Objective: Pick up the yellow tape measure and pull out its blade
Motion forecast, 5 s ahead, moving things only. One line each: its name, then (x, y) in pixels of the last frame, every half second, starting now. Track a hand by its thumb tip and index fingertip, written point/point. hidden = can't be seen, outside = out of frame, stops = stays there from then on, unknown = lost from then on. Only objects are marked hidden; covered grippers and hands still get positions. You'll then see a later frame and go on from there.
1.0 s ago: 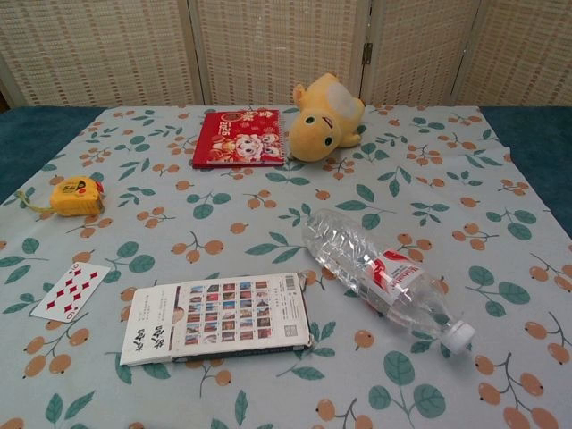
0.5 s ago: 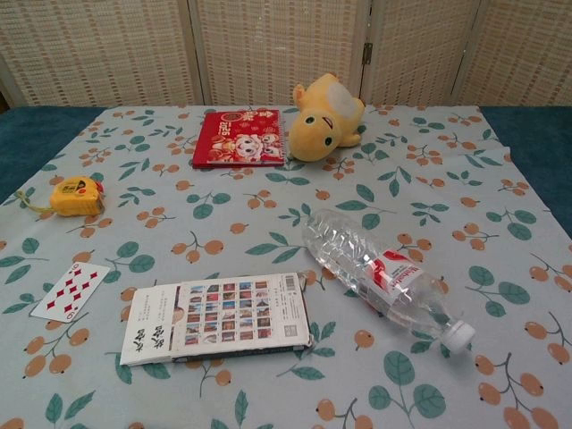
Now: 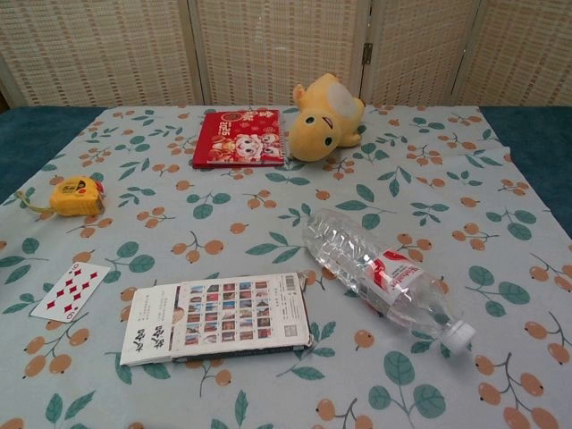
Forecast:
yellow tape measure: (77, 197) (77, 197) (77, 197) (77, 197) (77, 197) (96, 182) (157, 155) (217, 128) (240, 128) (259, 124) (268, 122)
left robot hand: outside (44, 207)/(76, 132) (55, 216)/(82, 152) (72, 216)/(94, 169) (72, 217)/(90, 178) (92, 201)/(105, 164) (153, 177)/(166, 133) (214, 150)/(223, 103) (238, 152)/(244, 103) (257, 148)/(262, 99) (269, 145)/(271, 96)
right robot hand: outside outside outside outside outside outside (570, 145)/(543, 32) (410, 139)/(388, 39) (339, 130)/(323, 36) (311, 130)/(300, 37) (292, 126)/(286, 32)

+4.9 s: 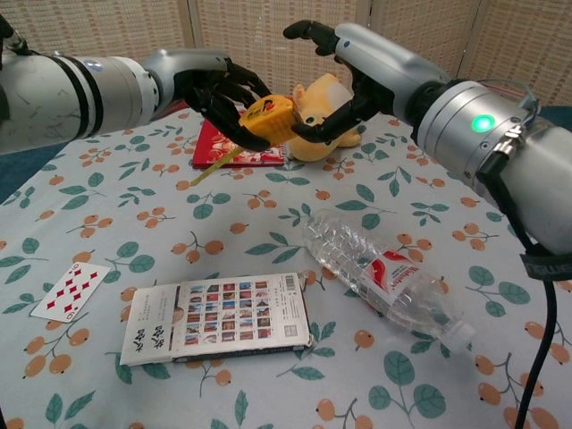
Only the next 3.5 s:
yellow tape measure: (268, 122) (269, 123) (266, 124) (265, 122) (264, 117) (262, 113) (243, 119) (191, 141)
left robot hand: (269, 145)/(272, 96) (267, 147)/(269, 98) (262, 149)/(262, 101) (261, 147)/(260, 99) (260, 142)/(259, 93) (257, 137)/(256, 88) (237, 144)/(238, 96) (187, 165)/(191, 120)
right robot hand: (292, 128)/(284, 34) (293, 117)/(291, 26) (302, 107)/(303, 16) (313, 102)/(312, 36) (314, 103)/(312, 69) (312, 105)/(316, 89) (326, 93)/(333, 85) (406, 52)/(408, 41)

